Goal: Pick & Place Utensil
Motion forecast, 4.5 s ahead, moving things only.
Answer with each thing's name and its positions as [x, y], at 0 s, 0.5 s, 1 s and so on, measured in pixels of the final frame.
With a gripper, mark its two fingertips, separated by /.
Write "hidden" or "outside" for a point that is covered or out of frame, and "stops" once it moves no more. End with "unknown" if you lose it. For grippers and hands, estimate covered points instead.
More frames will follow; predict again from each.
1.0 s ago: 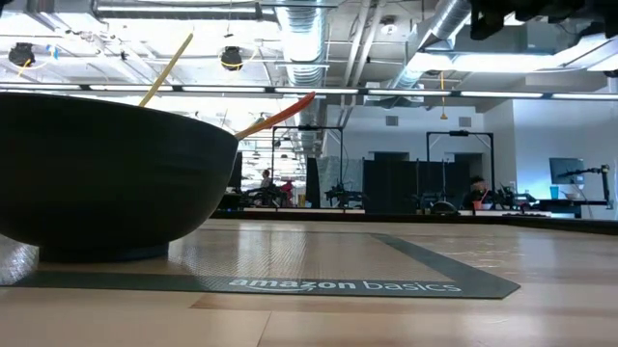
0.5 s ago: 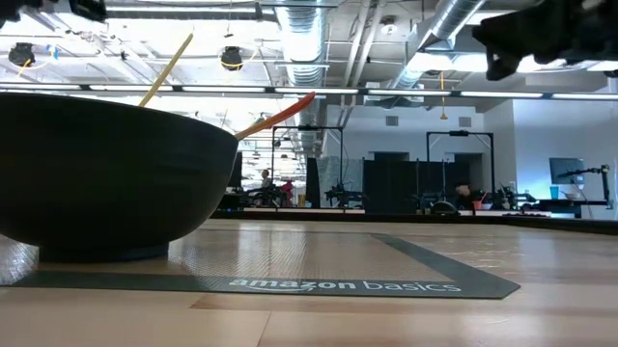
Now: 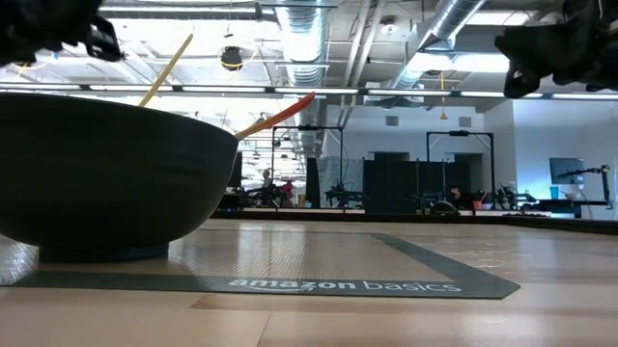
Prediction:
robot's left gripper: outside [144, 26]/[144, 25] stops
robot's right gripper: [501, 35]/[494, 40] [490, 69]/[485, 72] stops

